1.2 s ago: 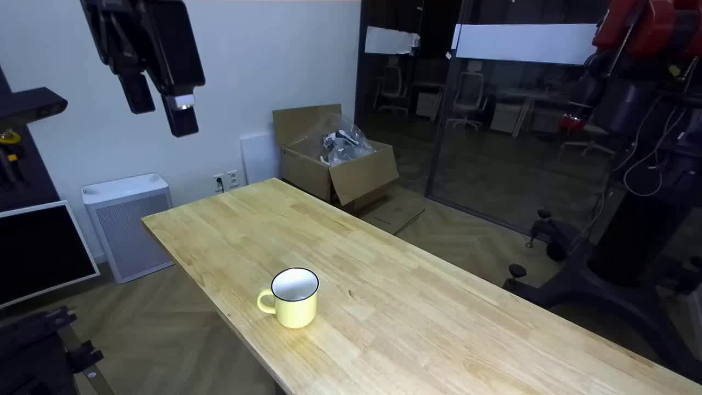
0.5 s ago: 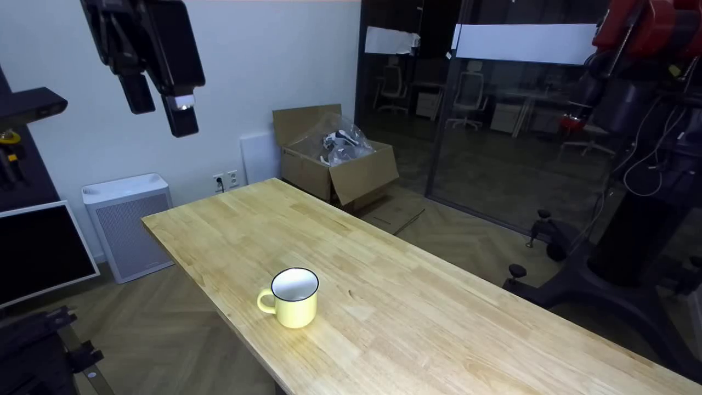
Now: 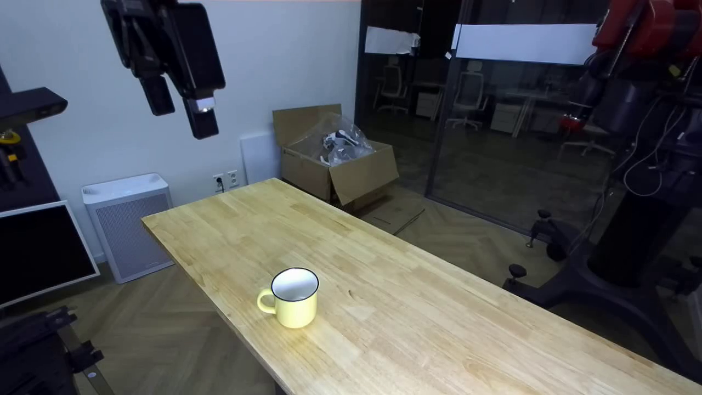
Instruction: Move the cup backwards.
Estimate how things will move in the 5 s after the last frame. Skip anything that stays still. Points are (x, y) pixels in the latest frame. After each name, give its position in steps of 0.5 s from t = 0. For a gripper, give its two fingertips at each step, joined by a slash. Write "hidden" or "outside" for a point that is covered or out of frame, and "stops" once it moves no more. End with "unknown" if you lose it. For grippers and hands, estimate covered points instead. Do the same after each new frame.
gripper: (207, 132)/(167, 112) (296, 187)/(250, 159) (347, 203)/(308, 183) (328, 213)/(294, 194) (318, 239)/(285, 219) (316, 278)/(285, 256) (331, 293)/(300, 273) (330, 301)/(299, 281) (321, 308)/(300, 294) (309, 305)/(304, 302) (306, 305)/(302, 303)

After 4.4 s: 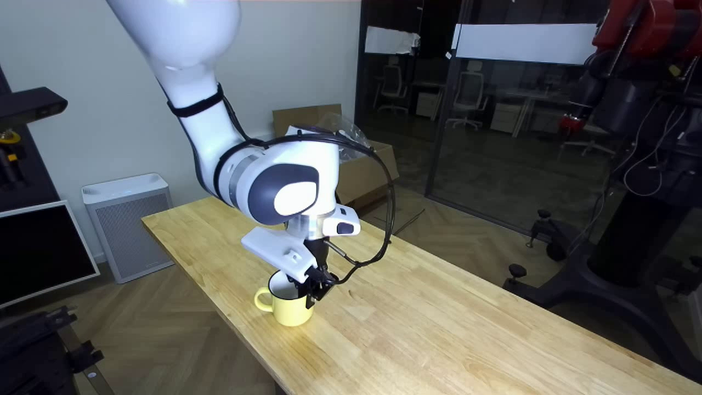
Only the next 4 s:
yellow mug with black rim: (288, 297) (294, 298) (300, 299) (322, 287) (342, 276) (348, 275) (354, 274) stops
gripper: (311, 305)/(303, 300) (306, 305)/(302, 303) (316, 306)/(312, 304) (347, 299)/(344, 296) (361, 287)/(358, 284) (373, 287)/(370, 285) (376, 284)/(373, 281) (383, 281)/(371, 271) (387, 271)/(362, 251)

